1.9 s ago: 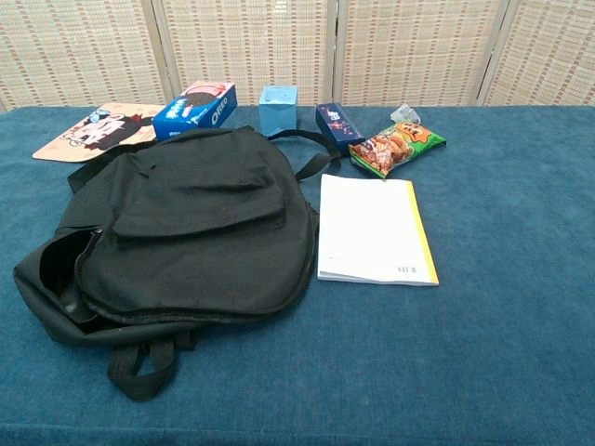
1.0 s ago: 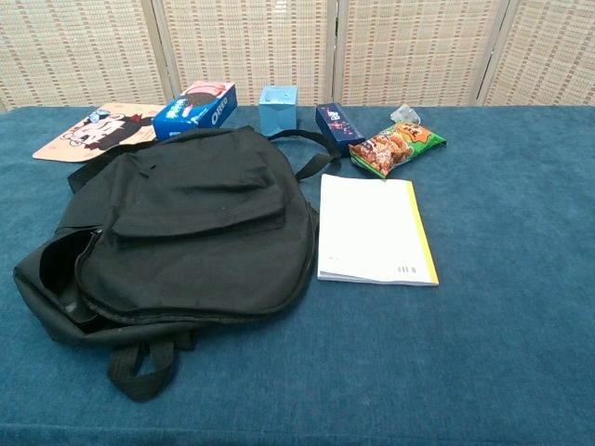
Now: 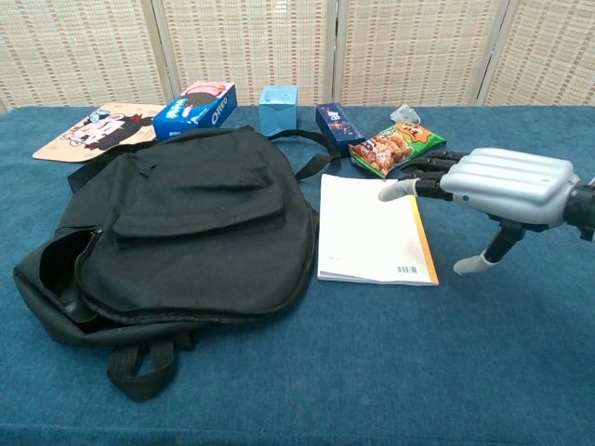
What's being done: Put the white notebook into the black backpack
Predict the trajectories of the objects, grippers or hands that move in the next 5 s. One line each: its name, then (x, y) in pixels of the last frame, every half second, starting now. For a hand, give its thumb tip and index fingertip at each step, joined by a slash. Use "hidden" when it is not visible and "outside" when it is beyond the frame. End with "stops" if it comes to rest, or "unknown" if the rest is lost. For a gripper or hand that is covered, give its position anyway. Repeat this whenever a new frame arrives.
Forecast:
white notebook with yellow spine: (373, 230) (371, 230) (369, 228) (363, 223) (343, 204) (333, 195) (330, 192) (335, 189) (361, 174) (420, 125) (476, 69)
right robot hand: (456, 269)/(380, 197) (437, 280)/(363, 214) (433, 280)/(359, 215) (420, 278)/(354, 225) (390, 246)/(345, 219) (367, 225)/(331, 201) (358, 218)/(341, 200) (364, 212)/(360, 200) (397, 173)/(398, 160) (462, 102)/(467, 84) (529, 37)/(532, 24)

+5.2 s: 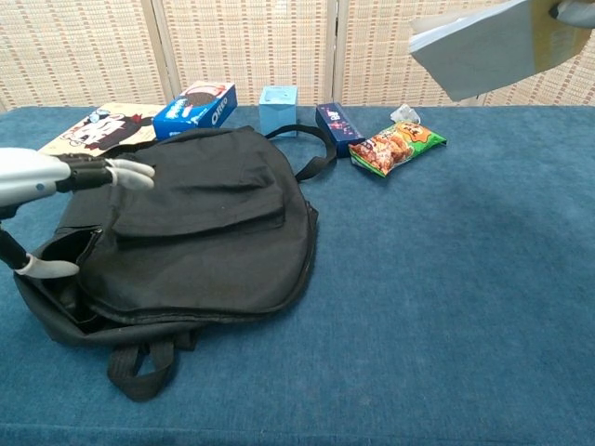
white notebook with yellow spine: (498, 46) (508, 50) (511, 52) (508, 48) (484, 39) (374, 34) (228, 83) (147, 184) (134, 235) (164, 240) (177, 231)
black backpack: (175, 242) (175, 242) (175, 242) (175, 240) (174, 236) (173, 218) (174, 212) (175, 208) (175, 207) (173, 203) (172, 201)
left robot hand: (76, 269)/(152, 185) (99, 312)/(175, 236) (132, 289)/(190, 217) (137, 251)/(152, 227) (139, 199)/(143, 186) (135, 131)/(140, 112) (149, 112)/(152, 94) (151, 107)/(152, 90) (144, 107)/(146, 87) (136, 103)/(138, 84) (128, 101)/(131, 81)
right robot hand: (555, 11)/(558, 0) (567, 19)/(569, 0) (572, 19)/(574, 1) (571, 13)/(572, 0) (570, 5)/(572, 0) outside (318, 41)/(309, 26) (206, 159)/(205, 134) (181, 215)/(183, 199) (210, 222)/(212, 209) (226, 219)/(228, 206)

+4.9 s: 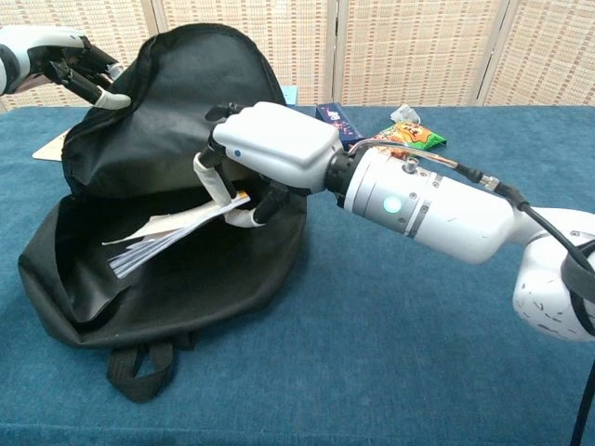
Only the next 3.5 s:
black backpack: (172, 201) (172, 200) (170, 200) (169, 202) (172, 224) (174, 241) stops
left robot hand: (128, 101)/(130, 82) (129, 98)/(132, 79) (126, 100)/(129, 81) (121, 111)/(124, 90) (111, 139)/(125, 125) (87, 153)/(115, 129) outside outside
right robot hand: (226, 216)/(228, 203) (228, 229)/(229, 216) (218, 242)/(204, 218) (256, 246)/(177, 156) (375, 224)/(290, 126) (499, 189)/(419, 76) outside outside

